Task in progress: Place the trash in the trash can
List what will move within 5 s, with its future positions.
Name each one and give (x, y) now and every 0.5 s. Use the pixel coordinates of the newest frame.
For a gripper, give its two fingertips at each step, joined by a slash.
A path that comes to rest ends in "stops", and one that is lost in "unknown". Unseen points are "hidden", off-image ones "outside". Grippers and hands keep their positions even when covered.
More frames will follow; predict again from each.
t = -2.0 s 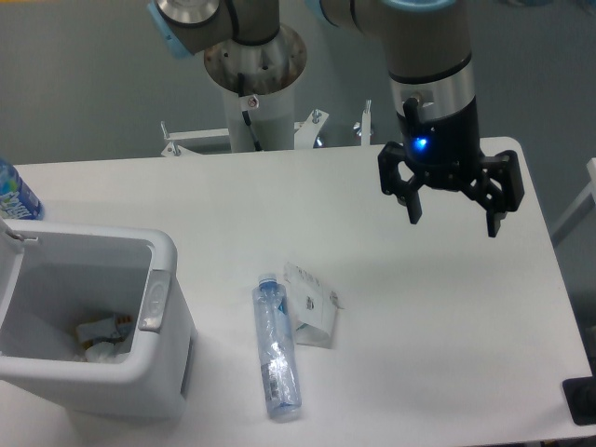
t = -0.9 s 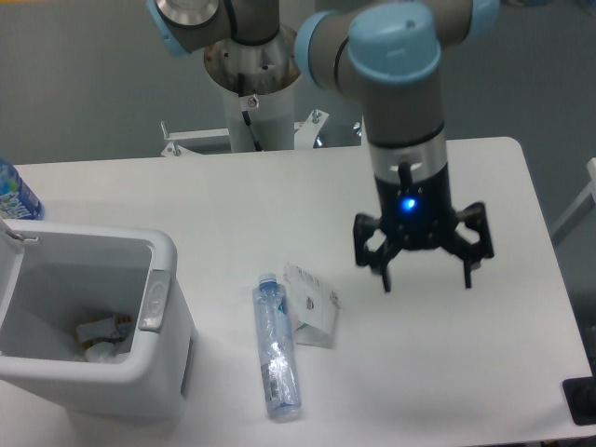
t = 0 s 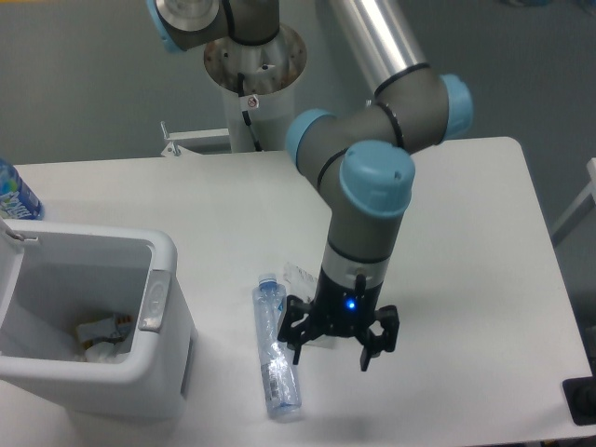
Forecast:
gripper: (360, 365)/(297, 359) (333, 379)/(275, 373) (317, 388)/(262, 384) (312, 394)/(259, 390) (311, 394)/(259, 391) (306, 393)/(258, 391) (306, 392)/(261, 389) (303, 393)/(265, 391) stops

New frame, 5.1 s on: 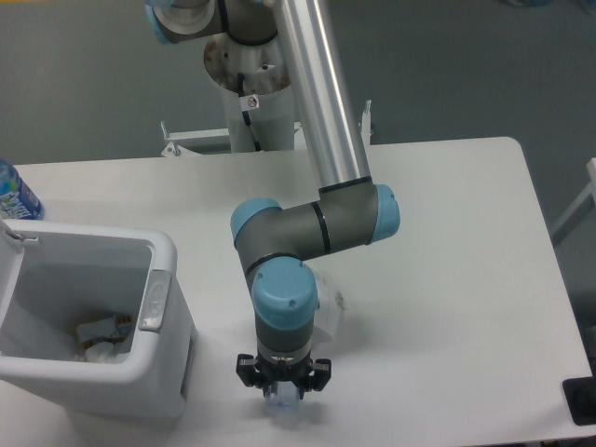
clear plastic bottle: (281, 345) (289, 351) (321, 377) (302, 361) (271, 348) (195, 340) (119, 333) (89, 333) (82, 336) (76, 339) (76, 339)
white plastic wrapper: (317, 305) (332, 305) hidden hidden (332, 305) stops
gripper: (301, 394)/(268, 392) (310, 399)/(273, 397) (342, 428)/(296, 429) (378, 416)/(321, 418) (282, 389)/(217, 384) (145, 371)/(75, 359) (42, 373)/outside (64, 346)/outside (213, 338)/(118, 328) (336, 334)/(253, 332) (397, 336)/(326, 346)

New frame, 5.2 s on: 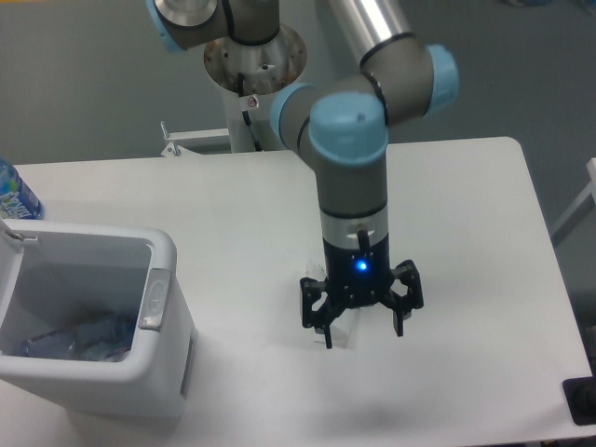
white plastic wrapper: (332, 305) (332, 305) (332, 305) (332, 306) (334, 308) (331, 324) (351, 365) (288, 369) (144, 337) (42, 319) (113, 323)
gripper: (400, 331)/(336, 343) (371, 320)/(316, 330) (342, 321)/(290, 328) (351, 307)/(301, 315) (331, 311)/(329, 311) (333, 314)/(333, 314) (368, 354)/(368, 354) (344, 358)/(344, 358) (170, 306)/(170, 306) (56, 293)/(56, 293) (91, 295)/(9, 263)

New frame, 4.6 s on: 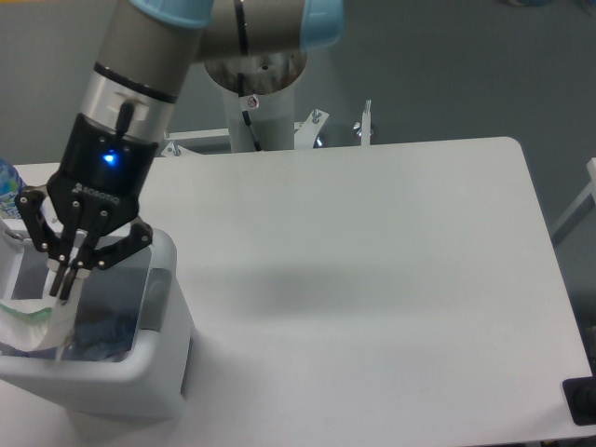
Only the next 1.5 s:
white plastic wrapper: (34, 318) (123, 323) (129, 321) (132, 319)
gripper: (53, 290)/(53, 290) (91, 295)/(8, 263) (242, 312)/(146, 310) (454, 253)/(362, 270)

